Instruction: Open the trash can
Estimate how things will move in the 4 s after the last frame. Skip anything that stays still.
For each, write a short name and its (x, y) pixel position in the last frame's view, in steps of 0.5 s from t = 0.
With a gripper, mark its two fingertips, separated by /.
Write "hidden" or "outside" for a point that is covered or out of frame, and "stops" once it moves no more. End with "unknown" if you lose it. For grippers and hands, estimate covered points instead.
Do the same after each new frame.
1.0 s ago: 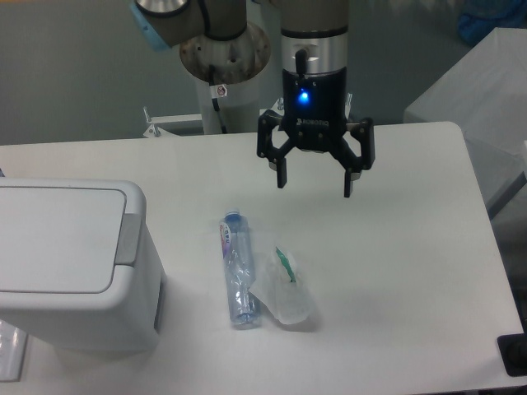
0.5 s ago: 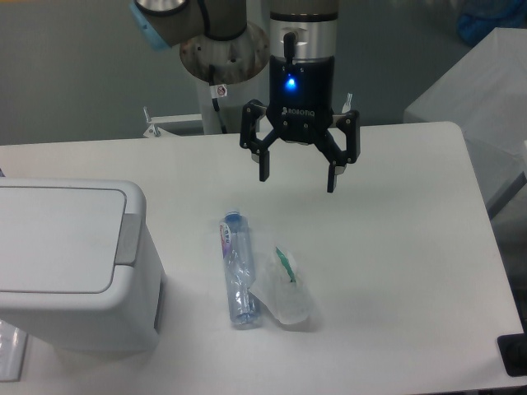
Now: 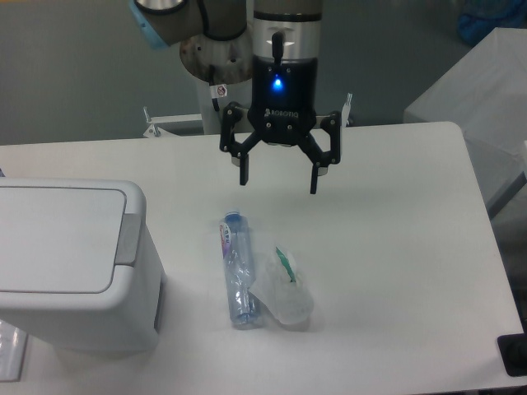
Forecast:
white trash can lid: (56, 239) (56, 239) (56, 239) (56, 239) (56, 239) (52, 235) (46, 230) hidden hidden
gripper: (306, 214)/(241, 203) (268, 232)/(203, 227) (217, 263)/(151, 254) (193, 271)/(127, 261) (191, 274)/(126, 264) (189, 275)/(125, 266) (190, 277)/(125, 268) (193, 280)/(119, 269) (303, 260)/(232, 266)

